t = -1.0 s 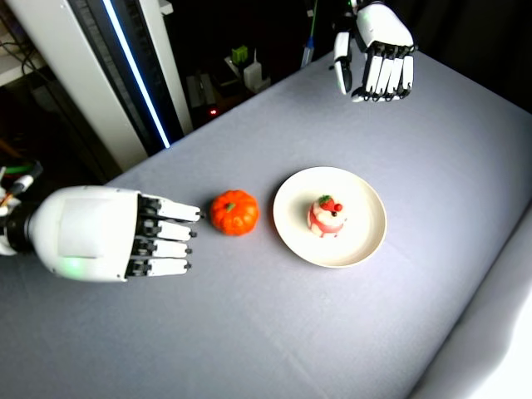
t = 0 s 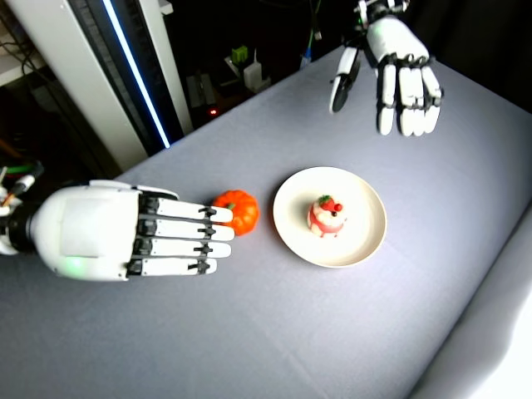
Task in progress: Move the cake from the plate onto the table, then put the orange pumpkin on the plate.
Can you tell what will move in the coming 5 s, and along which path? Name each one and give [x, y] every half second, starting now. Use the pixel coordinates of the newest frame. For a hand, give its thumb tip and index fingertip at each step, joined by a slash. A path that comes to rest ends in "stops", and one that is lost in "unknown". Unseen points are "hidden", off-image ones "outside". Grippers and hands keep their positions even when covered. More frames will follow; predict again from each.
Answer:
small strawberry cake: [327, 217] [327, 217] [327, 217] [333, 196] [349, 144] [350, 124] [346, 120] [343, 124] [340, 129] stops
left robot hand: [177, 198]/[232, 215] [175, 199]/[234, 211] [174, 200]/[237, 206] [172, 200]/[238, 203] [171, 198]/[236, 201] [175, 192]/[233, 201] [177, 192]/[232, 203] [187, 193]/[242, 198] [205, 191]/[258, 188] [227, 192]/[271, 181] [229, 197]/[260, 195]
right robot hand: [333, 111]/[384, 133] [330, 145]/[363, 170] [326, 178]/[342, 208] [329, 178]/[337, 211] [343, 129]/[355, 161] [341, 116]/[356, 142] [334, 113]/[358, 137] [328, 103]/[366, 121] [324, 88]/[377, 94] [318, 85]/[372, 93] [317, 86]/[370, 98]

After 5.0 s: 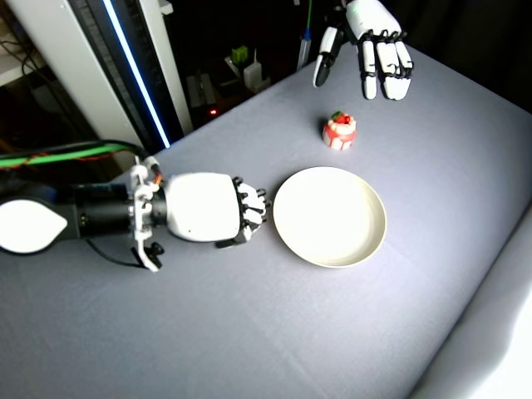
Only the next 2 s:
left robot hand: [229, 197]/[260, 195] [301, 181]/[332, 170] [319, 190]/[367, 181] [287, 172]/[354, 162] [228, 158]/[321, 159]
right robot hand: [317, 86]/[370, 98] [317, 86]/[373, 97] [317, 88]/[370, 101] [320, 86]/[376, 96] [321, 83]/[383, 89]

